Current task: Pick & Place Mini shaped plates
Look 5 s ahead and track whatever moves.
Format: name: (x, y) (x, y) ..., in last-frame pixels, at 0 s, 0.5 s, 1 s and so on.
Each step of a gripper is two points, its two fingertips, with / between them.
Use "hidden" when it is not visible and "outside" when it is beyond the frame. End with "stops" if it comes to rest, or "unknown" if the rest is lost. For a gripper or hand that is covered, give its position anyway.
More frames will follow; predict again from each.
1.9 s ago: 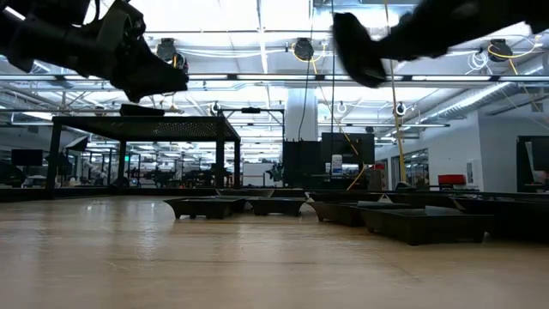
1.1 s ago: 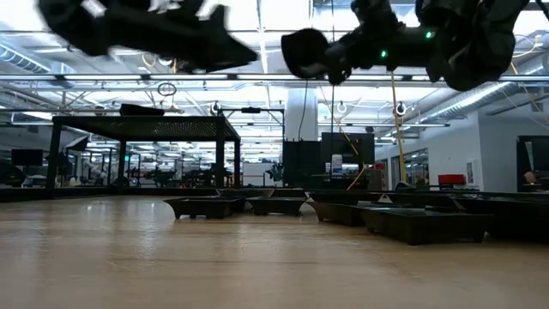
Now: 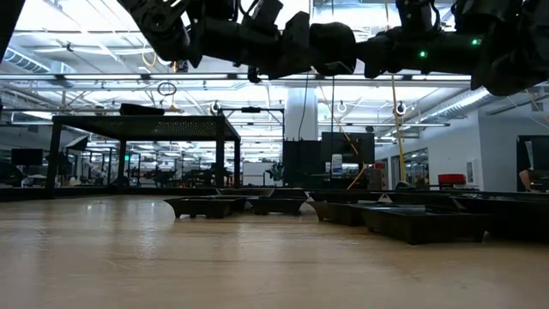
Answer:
black oval mini plate: (331, 49) (294, 51) (257, 53) (224, 60) (205, 86) (186, 112) stops
robot's left gripper: (311, 65)/(323, 59) (310, 58)/(316, 55) (287, 39)/(288, 39) (202, 67)/(202, 67) (182, 104)/(182, 104) (175, 108)/(178, 107) (189, 66)/(194, 64) (201, 42)/(205, 28) (205, 66)/(207, 54) (212, 60)/(214, 49) (217, 84)/(220, 77)
robot's right gripper: (348, 49)/(348, 49) (346, 46)/(346, 46) (339, 46)/(349, 44) (338, 46)/(349, 46) (339, 45)/(349, 46) (338, 46)/(349, 47) (318, 64)/(322, 66) (341, 155)/(337, 155) (425, 205)/(428, 205) (431, 207)/(435, 206) (377, 175)/(387, 170)

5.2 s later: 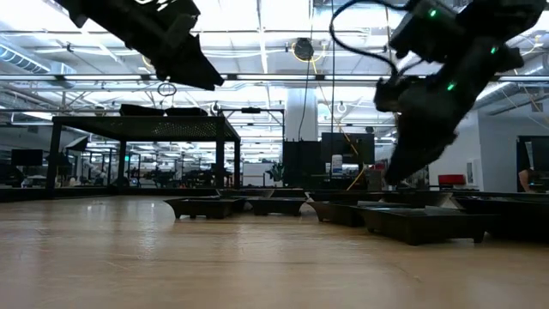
black oval mini plate: (417, 201) (412, 201) (386, 199) (368, 198) (369, 196) (367, 198) (367, 194) (359, 173) (339, 118) (346, 97) (340, 83)
robot's left gripper: (217, 88)/(223, 83) (218, 85)/(224, 79) (219, 83)/(225, 78) (218, 84)/(225, 78) (218, 84)/(224, 79) (218, 84)/(224, 79) (218, 84)/(224, 79) (219, 84)/(225, 77) (241, 77)/(248, 65) (291, 83)/(301, 69) (316, 76)/(330, 64)
robot's right gripper: (385, 179)/(389, 183) (472, 185)/(468, 191) (409, 185)/(417, 187) (392, 183)/(402, 187) (379, 190)/(389, 195) (378, 190)/(385, 194) (382, 193)/(382, 194) (353, 153)/(353, 153) (352, 108)/(352, 108) (357, 80)/(357, 80) (352, 68)/(352, 68)

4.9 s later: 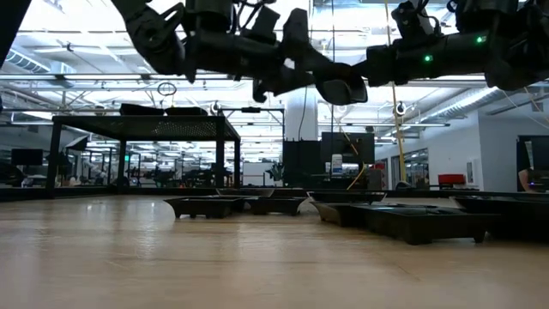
black oval mini plate: (341, 84) (338, 79) (336, 77) (338, 72) (338, 71) (338, 70) (336, 71) (313, 63) (275, 48) (238, 33) (214, 62)
robot's left gripper: (317, 78)/(331, 65) (314, 79)/(328, 68) (313, 80)/(327, 72) (301, 66)/(317, 61) (301, 78)/(317, 69) (306, 81)/(321, 67) (309, 80)/(318, 70) (313, 72)/(313, 72) (300, 51)/(301, 51) (224, 37)/(224, 37) (170, 70)/(171, 70)
robot's right gripper: (352, 70)/(352, 70) (350, 55)/(350, 55) (350, 56)/(350, 56) (350, 57)/(350, 57) (350, 56)/(350, 56) (350, 56)/(350, 56) (350, 56)/(350, 56) (344, 44)/(344, 44) (340, 44)/(345, 47) (341, 36)/(347, 40) (341, 35)/(347, 40)

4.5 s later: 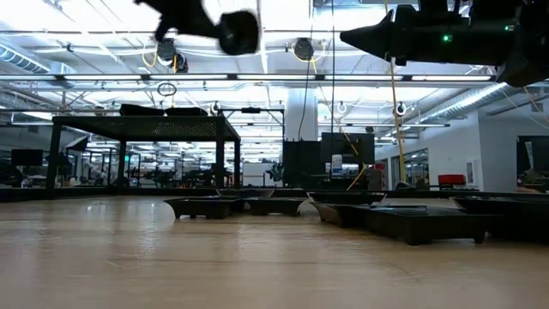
black oval mini plate: (238, 33) (214, 62) (190, 91) (188, 103) (187, 111) stops
black oval mini plate: (523, 218) (523, 218) (523, 218) (523, 218) (523, 218) (523, 218) (523, 218) (523, 218) (523, 218) (507, 213) (479, 208)
robot's left gripper: (224, 37)/(224, 37) (170, 70)/(171, 70) (176, 87)/(176, 87) (174, 89)/(177, 89) (175, 85)/(184, 83) (179, 31)/(184, 23) (161, 34)/(160, 24) (161, 36)/(161, 29) stops
robot's right gripper: (341, 36)/(347, 40) (341, 35)/(347, 40) (341, 36)/(347, 41) (341, 36)/(347, 41) (341, 37)/(347, 41) (340, 42)/(346, 47) (347, 52)/(345, 63) (509, 128)/(495, 148) outside/(536, 211) (487, 205)/(485, 198) (469, 192)/(470, 186)

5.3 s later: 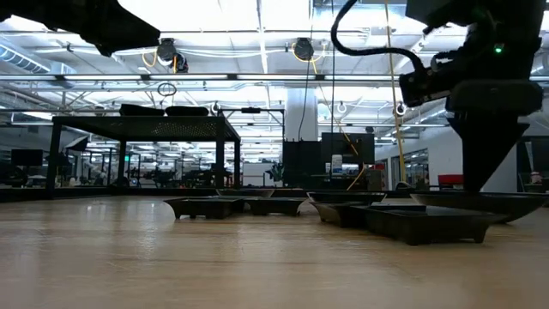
black oval mini plate: (479, 208) (478, 208) (478, 205) (476, 191) (428, 164) (325, 84) (309, 68) (308, 70) (304, 62) (275, 43) (208, 38)
robot's left gripper: (161, 40)/(160, 34) (161, 39)/(160, 33) (161, 40)/(160, 33) (161, 40)/(160, 33) (163, 43)/(162, 36) (204, 26)/(203, 13) (259, 58)/(271, 55) (279, 69)/(296, 69) (283, 72)/(289, 71) (276, 49)/(276, 49) (202, 47)/(203, 47)
robot's right gripper: (473, 190)/(474, 185) (483, 219)/(482, 215) (477, 204)/(477, 204) (471, 208)/(471, 208) (431, 150)/(431, 150) (340, 66)/(340, 66) (329, 64)/(329, 64) (329, 64)/(329, 64) (322, 57)/(322, 57) (318, 64)/(327, 62) (318, 59)/(329, 60)

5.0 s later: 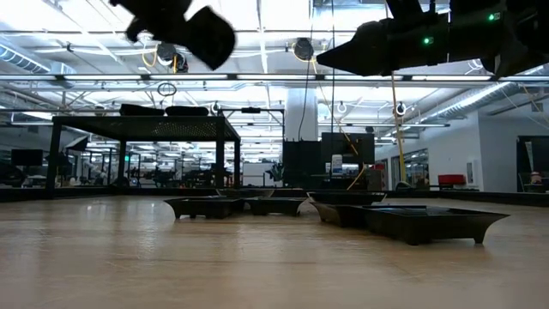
black oval mini plate: (208, 38) (200, 67) (192, 96) (189, 108) stops
black oval mini plate: (347, 201) (347, 201) (347, 201) (347, 201) (347, 201) (347, 201) (347, 201) (351, 198) (363, 191) (354, 169) (342, 133)
black rectangular footed plate: (426, 225) (426, 225) (426, 225) (426, 225) (426, 225) (426, 225) (426, 225) (430, 225) (439, 227) (457, 231) (467, 233)
black rectangular footed plate: (366, 215) (366, 215) (366, 215) (366, 215) (366, 215) (366, 215) (366, 215) (365, 215) (360, 215) (352, 216) (347, 216)
robot's left gripper: (202, 47)/(203, 47) (179, 66)/(180, 66) (179, 87)/(182, 86) (171, 90)/(186, 86) (175, 59)/(187, 52) (170, 18)/(174, 7) (169, 36)/(172, 24) (169, 37)/(173, 26) (169, 40)/(172, 29) (169, 40)/(172, 28) (173, 45)/(176, 33)
robot's right gripper: (318, 59)/(329, 60) (318, 60)/(328, 61) (318, 60)/(328, 61) (318, 60)/(328, 61) (319, 74)/(328, 76) (357, 149)/(363, 154) (362, 182)/(370, 186) (370, 201)/(377, 205) (369, 201)/(371, 203) (358, 181)/(358, 181) (344, 112)/(344, 112)

